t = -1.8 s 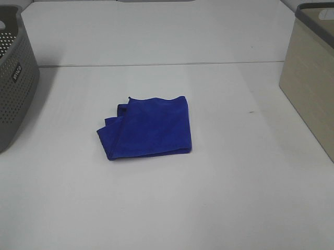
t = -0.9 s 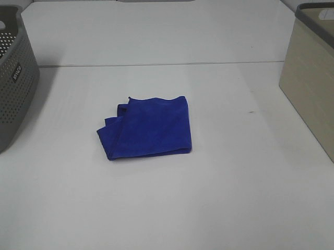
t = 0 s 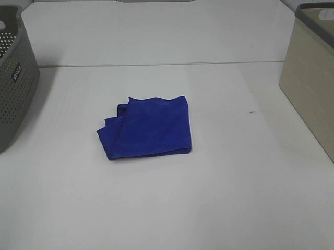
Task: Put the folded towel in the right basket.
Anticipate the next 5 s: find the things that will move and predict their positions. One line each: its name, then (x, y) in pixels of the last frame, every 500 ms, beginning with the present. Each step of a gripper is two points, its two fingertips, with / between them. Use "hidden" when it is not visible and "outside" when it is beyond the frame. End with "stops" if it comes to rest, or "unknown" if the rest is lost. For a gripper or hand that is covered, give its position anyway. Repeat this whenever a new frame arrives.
folded blue towel: (149, 128) (149, 128) (149, 128) (149, 128) (149, 128) (149, 128) (149, 128) (149, 128) (149, 128) (144, 128) (138, 129)
black robot gripper: outside outside outside outside outside outside (201, 58)/(229, 73) (184, 101)/(210, 114) (187, 110)/(213, 122) (167, 120)/(196, 129) (147, 129)/(179, 135)

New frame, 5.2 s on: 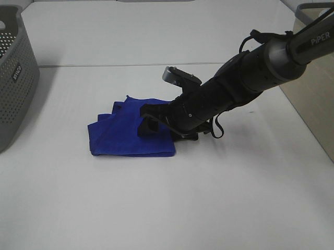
folded blue towel: (136, 129) (131, 129) (127, 130) (138, 117) (172, 57) (227, 8) (331, 3) hidden hidden hidden hidden
beige basket with grey rim: (312, 76) (312, 76) (312, 76) (312, 76) (312, 76) (312, 76) (312, 76) (312, 76) (312, 76) (312, 81) (312, 84)
black robot gripper: (139, 132)/(172, 137) (137, 130)/(164, 141) (140, 116)/(149, 144) (143, 110)/(154, 135) outside outside outside outside outside outside outside

